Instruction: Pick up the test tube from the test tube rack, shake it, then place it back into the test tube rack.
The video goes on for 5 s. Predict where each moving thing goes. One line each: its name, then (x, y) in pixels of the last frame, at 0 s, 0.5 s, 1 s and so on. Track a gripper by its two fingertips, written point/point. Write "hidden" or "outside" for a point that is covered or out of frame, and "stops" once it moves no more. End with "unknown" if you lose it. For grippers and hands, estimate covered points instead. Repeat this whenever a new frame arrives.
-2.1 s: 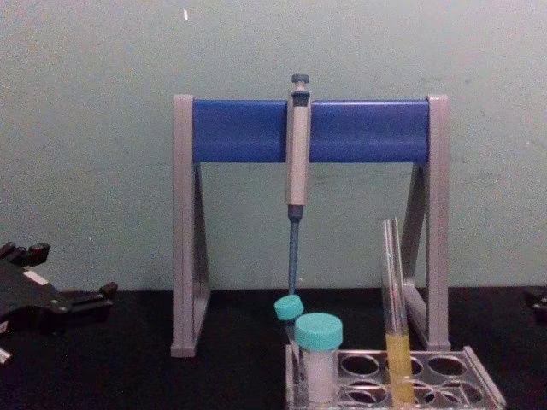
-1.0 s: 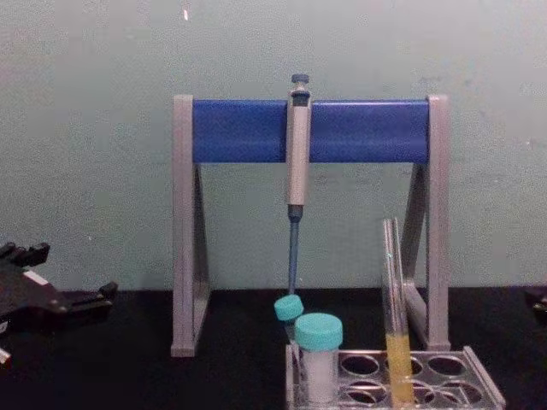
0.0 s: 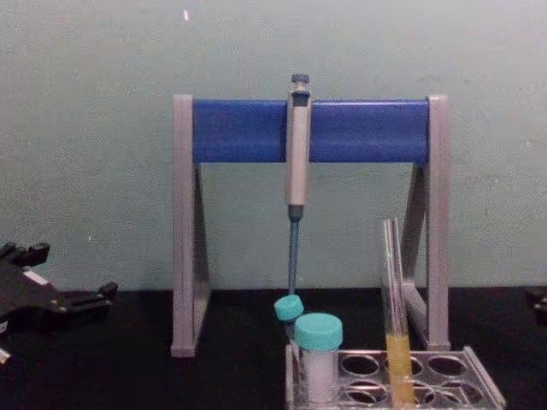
robot's right gripper: (532, 293)/outside (532, 293)/outside (523, 294)/outside (467, 297)/(529, 266) (400, 286)/(457, 260) (357, 286)/(411, 265) (343, 301)/(396, 279) (344, 301)/(396, 279) (355, 295)/(386, 282) (367, 291)/(379, 286) (368, 285)/(381, 280)

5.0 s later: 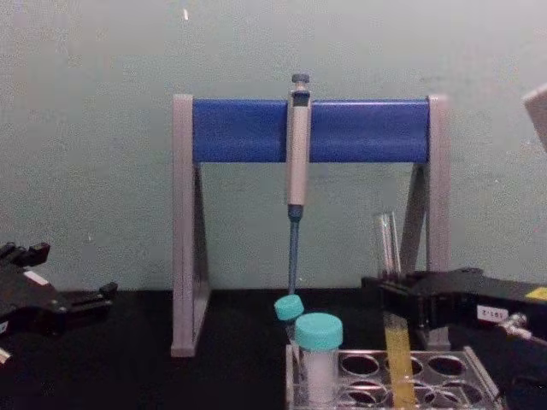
glass test tube with yellow liquid: (396, 321) (404, 293) (413, 240) (413, 207) (408, 200) (442, 202) (427, 235) (397, 226) (399, 210) (414, 219) (429, 237)
robot's right gripper: (368, 285)/(381, 280) (378, 259)/(391, 254) (392, 207)/(405, 202) (383, 163)/(396, 159) (371, 165)/(384, 161) (419, 168)/(433, 164) (411, 205)/(424, 200) (367, 185)/(380, 181) (381, 173)/(394, 170) (404, 177)/(417, 173) (418, 198)/(432, 194)

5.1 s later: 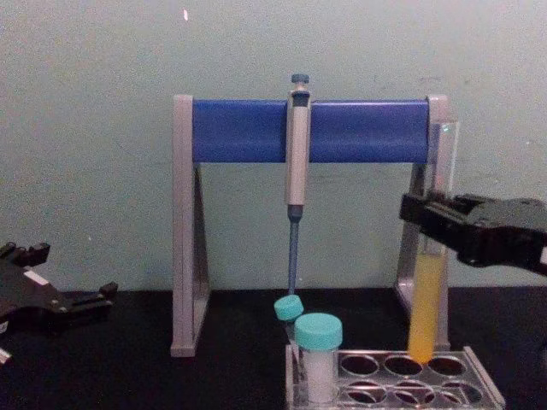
glass test tube with yellow liquid: (432, 241) (412, 228) (393, 214) (408, 209) (409, 219) (405, 232) (396, 239) (382, 221) (398, 213) (411, 216) (412, 218)
robot's right gripper: (408, 203)/(421, 198) (353, 190)/(367, 186) (360, 178)/(373, 174) (390, 175)/(404, 171) (402, 179)/(415, 175) (414, 195)/(426, 190) (366, 200)/(378, 195) (354, 183)/(365, 179) (379, 178)/(390, 175) (393, 181)/(404, 178) (392, 182)/(403, 179)

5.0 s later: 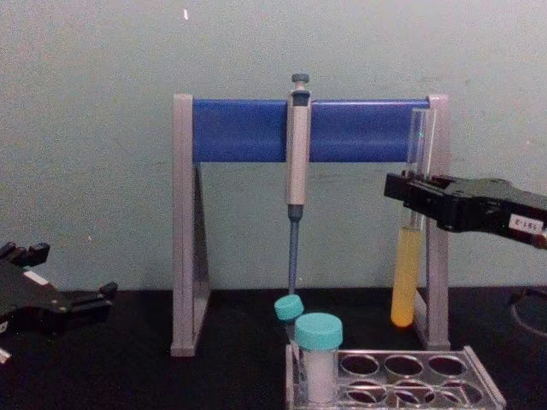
glass test tube with yellow liquid: (412, 218) (414, 219) (416, 230) (413, 249) (412, 259) (413, 275) (411, 294) (408, 308) (405, 322) (404, 327) (400, 327)
robot's right gripper: (392, 182)/(403, 179) (393, 182)/(404, 178) (393, 194)/(403, 188) (389, 214)/(400, 208) (389, 224)/(399, 217) (390, 238)/(400, 232) (390, 260)/(401, 254) (388, 277)/(398, 271) (382, 292)/(392, 285) (381, 294)/(392, 288) (373, 299)/(395, 285)

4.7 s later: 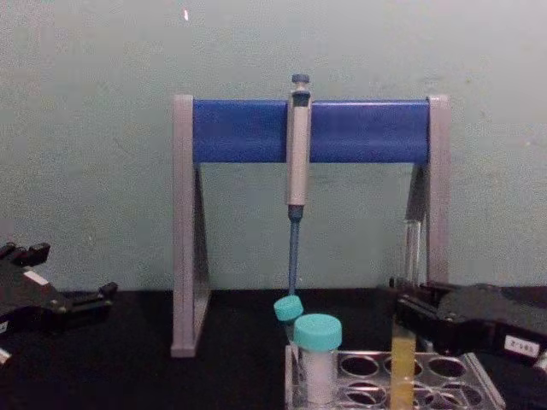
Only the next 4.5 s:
robot's right gripper: (381, 294)/(392, 288) (368, 301)/(399, 283) (362, 306)/(408, 279) (406, 300)/(453, 271) (510, 298)/outside (503, 355)/outside (491, 371)/outside stops

